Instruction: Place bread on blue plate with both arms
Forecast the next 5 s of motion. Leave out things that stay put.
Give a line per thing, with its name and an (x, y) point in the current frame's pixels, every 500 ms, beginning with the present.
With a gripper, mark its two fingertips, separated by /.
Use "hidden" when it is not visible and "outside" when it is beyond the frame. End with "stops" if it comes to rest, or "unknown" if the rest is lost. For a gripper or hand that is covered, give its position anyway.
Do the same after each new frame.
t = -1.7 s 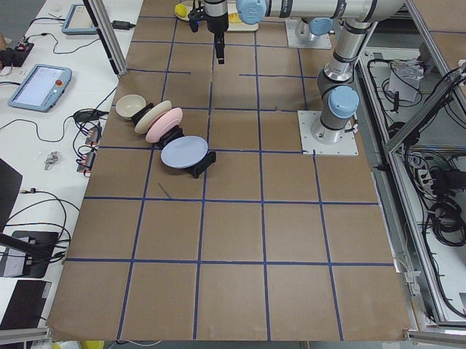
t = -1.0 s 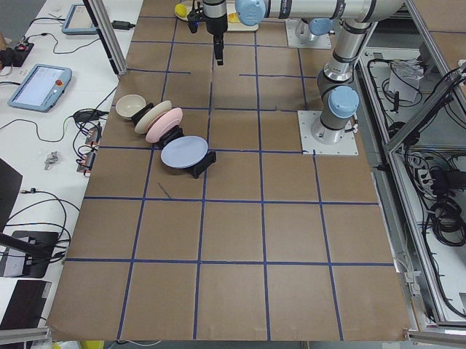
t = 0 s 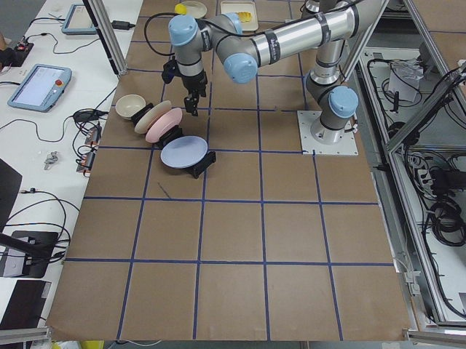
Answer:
blue plate: (184, 151) (184, 151) (184, 151) (185, 151) (185, 150) (187, 142) (193, 118) (198, 99) (203, 81) (208, 63) (208, 66)
robot's left gripper: (188, 127)/(197, 109) (166, 164)/(178, 145) (168, 173)/(178, 154) (173, 174)/(179, 159) (175, 166)/(176, 165) (174, 157)/(175, 156) (184, 134)/(185, 133) (203, 93)/(203, 92) (206, 74)/(207, 74) (203, 71)/(203, 70) (198, 72)/(199, 69)
robot's right gripper: outside (235, 10)/(233, 2) (237, 18)/(236, 10) (236, 21)/(236, 14) (238, 23)/(237, 18) (235, 13)/(235, 11) outside outside outside outside outside

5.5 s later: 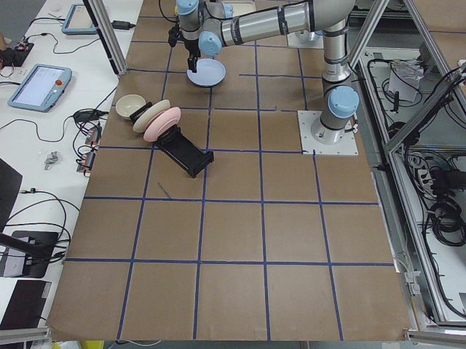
yellow bread: hidden hidden (207, 55) (206, 62) (206, 68) stops
robot's left gripper: (198, 71)/(201, 57) (212, 62)/(215, 48) stops
robot's right gripper: (213, 19)/(213, 18) (205, 46)/(205, 45) (203, 65)/(203, 63) (201, 68)/(201, 67) (202, 75)/(203, 66) (197, 71)/(199, 61) (182, 50)/(185, 40) (183, 18)/(188, 7) outside outside outside

